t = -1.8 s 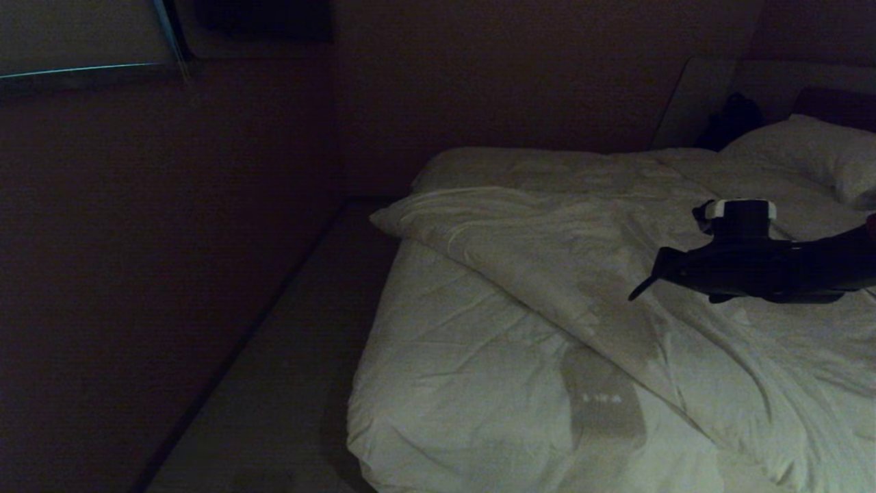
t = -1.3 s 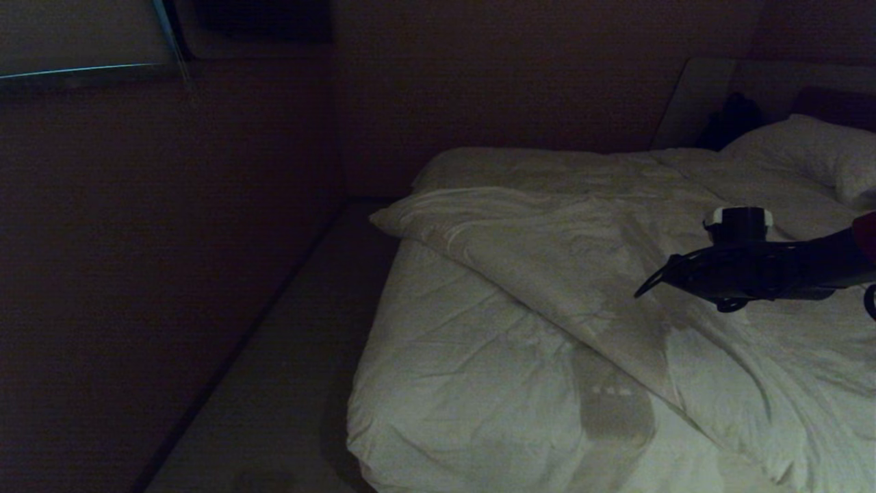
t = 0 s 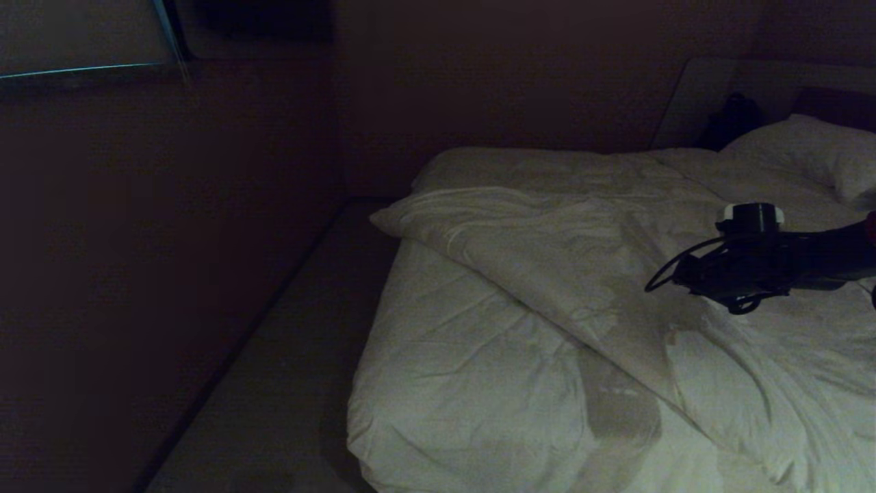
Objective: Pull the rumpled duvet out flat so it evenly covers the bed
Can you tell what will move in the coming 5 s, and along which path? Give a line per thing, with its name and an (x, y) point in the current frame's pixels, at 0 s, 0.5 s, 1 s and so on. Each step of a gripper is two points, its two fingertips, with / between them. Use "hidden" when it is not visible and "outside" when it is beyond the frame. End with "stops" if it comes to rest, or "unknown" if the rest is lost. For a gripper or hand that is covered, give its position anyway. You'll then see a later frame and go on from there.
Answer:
robot's right gripper: (671, 276)/(685, 283) (656, 269)/(692, 287) (658, 261)/(703, 282) (661, 267)/(711, 281) (660, 278)/(712, 290) (653, 293)/(702, 308) (651, 303)/(699, 317) (667, 304)/(686, 310) (679, 291)/(679, 291) (670, 281)/(670, 281) (653, 278)/(653, 278)

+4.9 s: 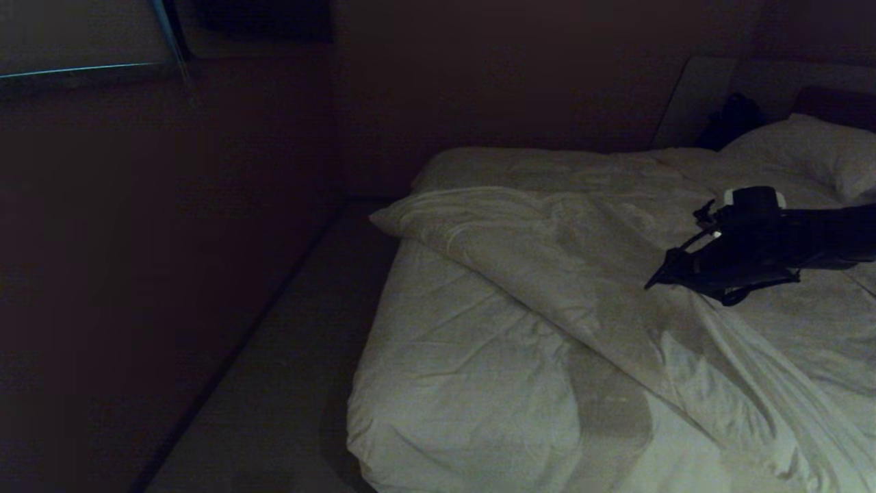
robot's right gripper: (654, 277)/(654, 277) (647, 290)/(647, 290) (650, 316)/(650, 316) (643, 319)/(657, 314) (649, 300)/(682, 289) (659, 262)/(704, 256) (651, 243)/(678, 250) (662, 245)/(662, 245) (663, 246)/(663, 246) (663, 251)/(663, 251) (665, 239)/(672, 245)

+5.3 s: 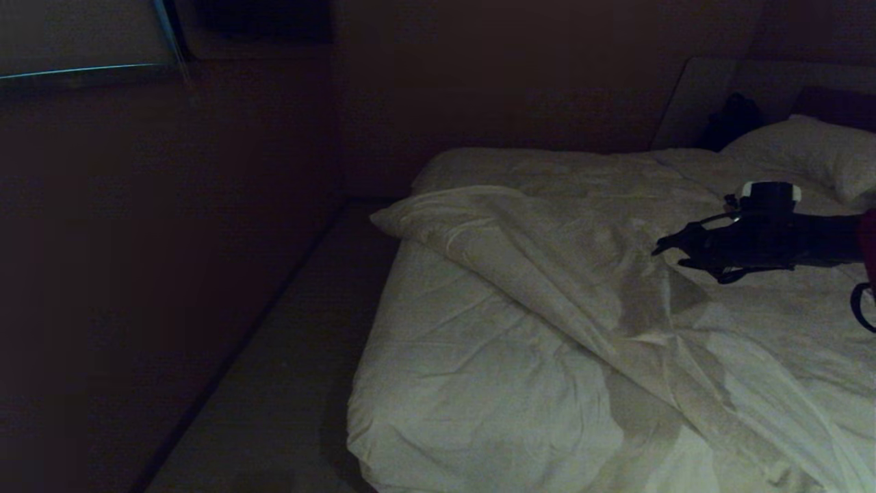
robot's right gripper: (657, 237)/(677, 254) (651, 237)/(680, 260) (647, 250)/(682, 273) (632, 259)/(668, 282) (621, 263)/(658, 286) (615, 265)/(652, 288) (621, 271)/(640, 282) (629, 274)/(631, 275) (625, 263)/(626, 263) (590, 260)/(591, 260) (560, 288)/(561, 289)

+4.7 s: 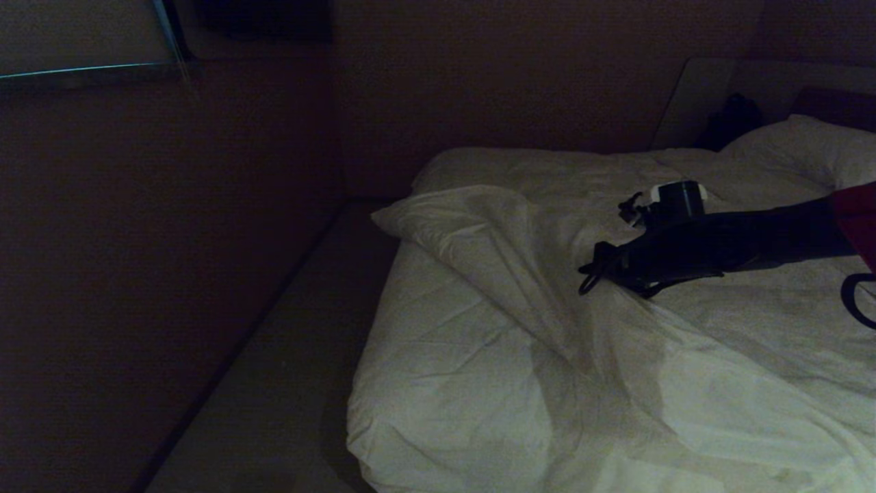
white duvet: (646, 308) (640, 315) (636, 319) stops
robot's right gripper: (575, 270)/(576, 270) (555, 304)/(556, 304) (542, 332)/(543, 331) (530, 344)/(531, 344) (530, 362)/(531, 361) (520, 364)/(539, 349) (533, 343)/(565, 318) (548, 344)/(585, 308) (564, 329)/(610, 291) (571, 291)/(622, 264) (596, 233)/(606, 231)

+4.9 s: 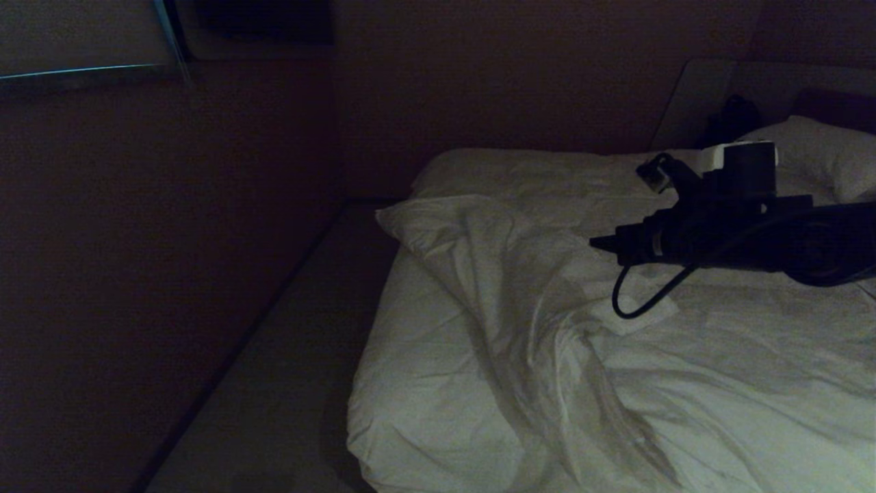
robot's right gripper: (589, 238)/(611, 234) (606, 236)/(606, 236) (608, 254)/(608, 254) (625, 260)/(625, 260) (633, 266)/(633, 266) (635, 273)/(635, 273) (627, 275)/(637, 277) (615, 279)/(647, 285) (606, 286)/(646, 294) (599, 293)/(642, 302) (597, 300)/(640, 310)

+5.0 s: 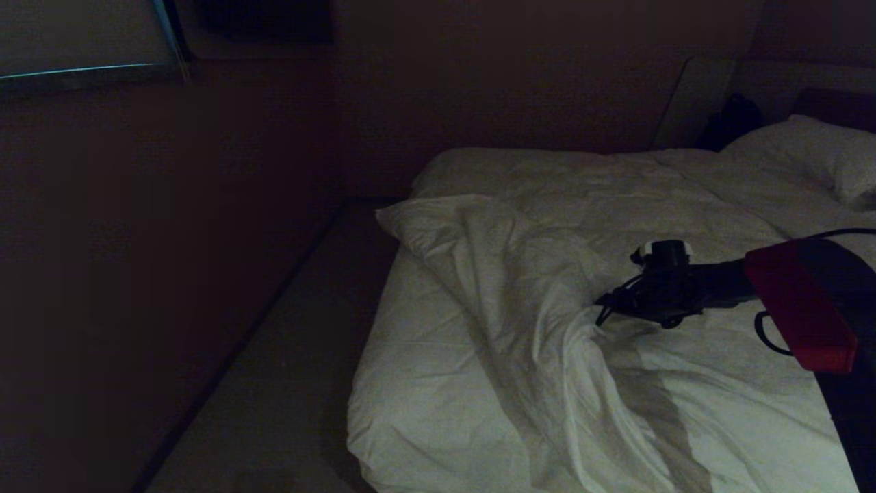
robot's right gripper: (597, 300)/(640, 310) (607, 303)/(630, 308) (619, 304)/(619, 304) (618, 289)/(618, 289) (604, 270)/(604, 270) (600, 262)/(600, 263) (623, 262)/(624, 262) (644, 267)/(644, 267) (652, 263)/(677, 272) (655, 274)/(692, 287) (651, 285)/(692, 300)

